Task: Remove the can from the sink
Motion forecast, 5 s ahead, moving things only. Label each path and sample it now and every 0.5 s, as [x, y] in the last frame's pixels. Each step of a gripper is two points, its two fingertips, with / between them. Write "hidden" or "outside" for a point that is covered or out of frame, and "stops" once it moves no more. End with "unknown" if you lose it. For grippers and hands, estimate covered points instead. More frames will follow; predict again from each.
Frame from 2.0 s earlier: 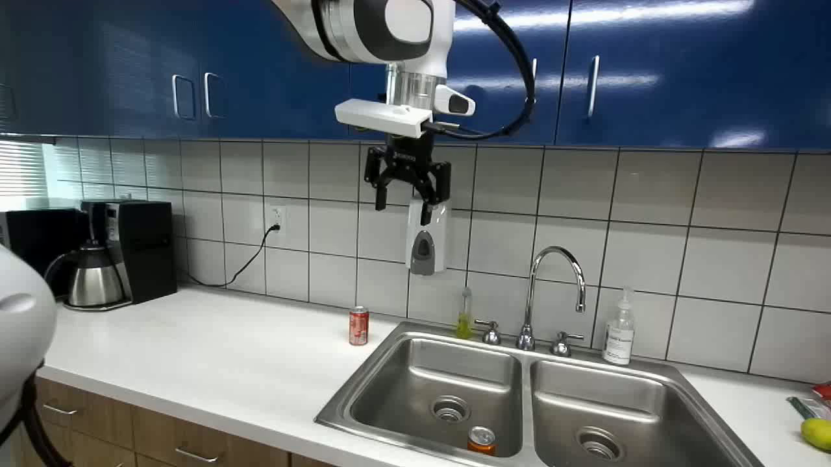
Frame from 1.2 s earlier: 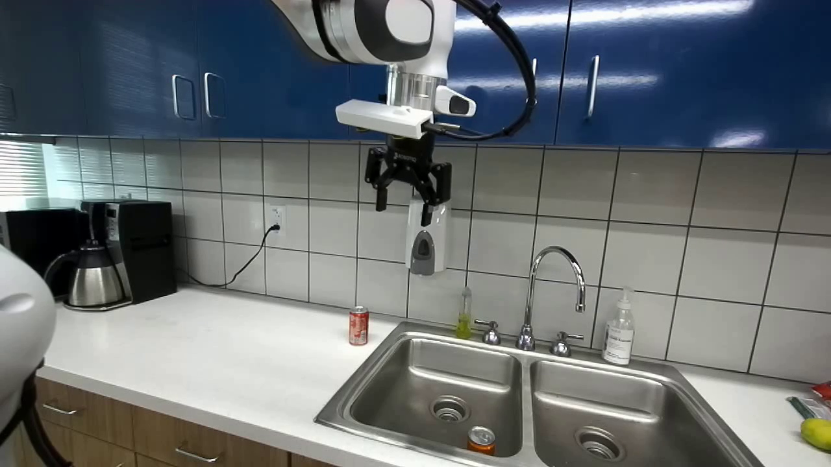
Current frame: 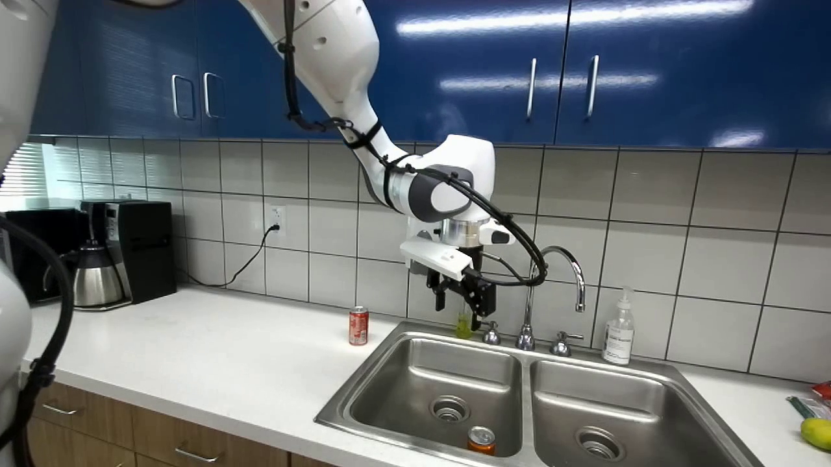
orange Fanta can: [480, 450] [480, 450] [480, 450] [480, 450] [480, 450] [480, 450] [480, 450] [480, 450] [480, 450] [482, 435] [473, 400]
gripper: [476, 328]/[441, 311] [487, 363]/[452, 345] [494, 392]/[460, 372] [500, 412]/[465, 390] [501, 431]/[466, 408] [501, 444]/[466, 420] [504, 456]/[469, 432] [503, 462]/[467, 439] [495, 460]/[471, 444] [494, 449]/[471, 434] [496, 394]/[473, 383]

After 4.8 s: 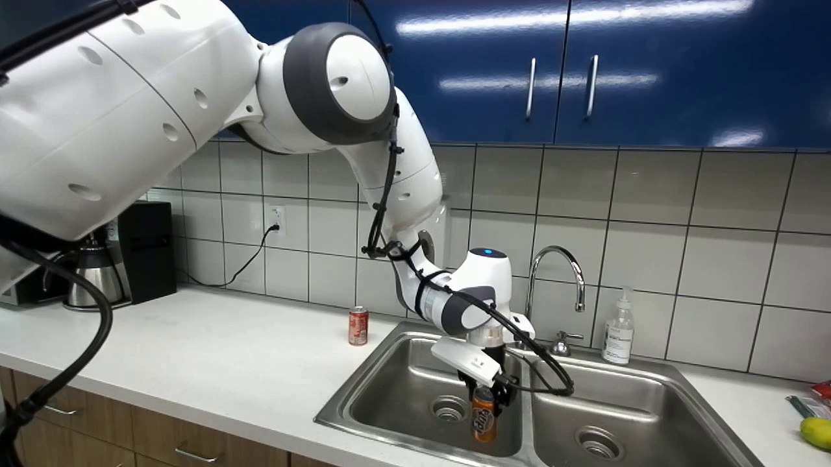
orange Fanta can: [483, 416] [459, 375] [426, 342] [369, 336] [326, 349] [314, 366] [314, 379] stops
gripper: [498, 415]/[474, 403] [485, 369]/[462, 360] [442, 336]/[420, 328] [384, 330]/[360, 324] [338, 345]/[313, 339] [330, 358]/[304, 353] [330, 375]/[304, 371] [332, 374]/[301, 371] [336, 379]/[296, 374] [339, 373]/[299, 368] [338, 371]/[298, 367]

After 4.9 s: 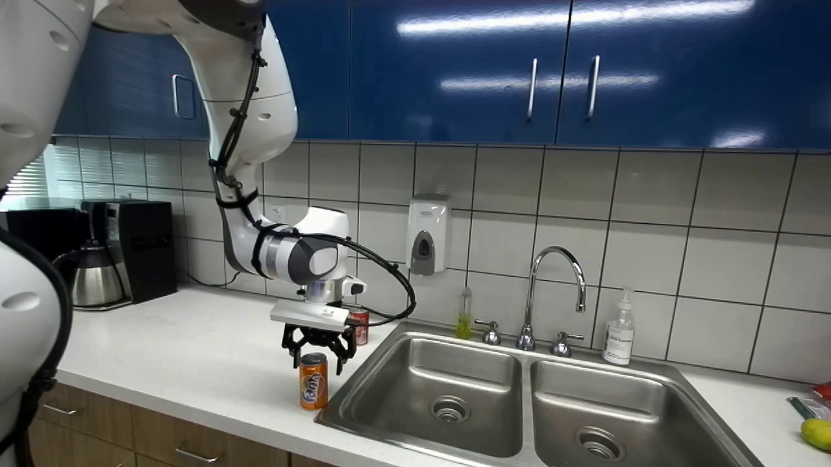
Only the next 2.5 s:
gripper: [338, 371]/[298, 367] [336, 368]/[297, 364] [337, 354]/[298, 351] [338, 338]/[299, 335] [338, 326]/[296, 322] [339, 313]/[295, 308]

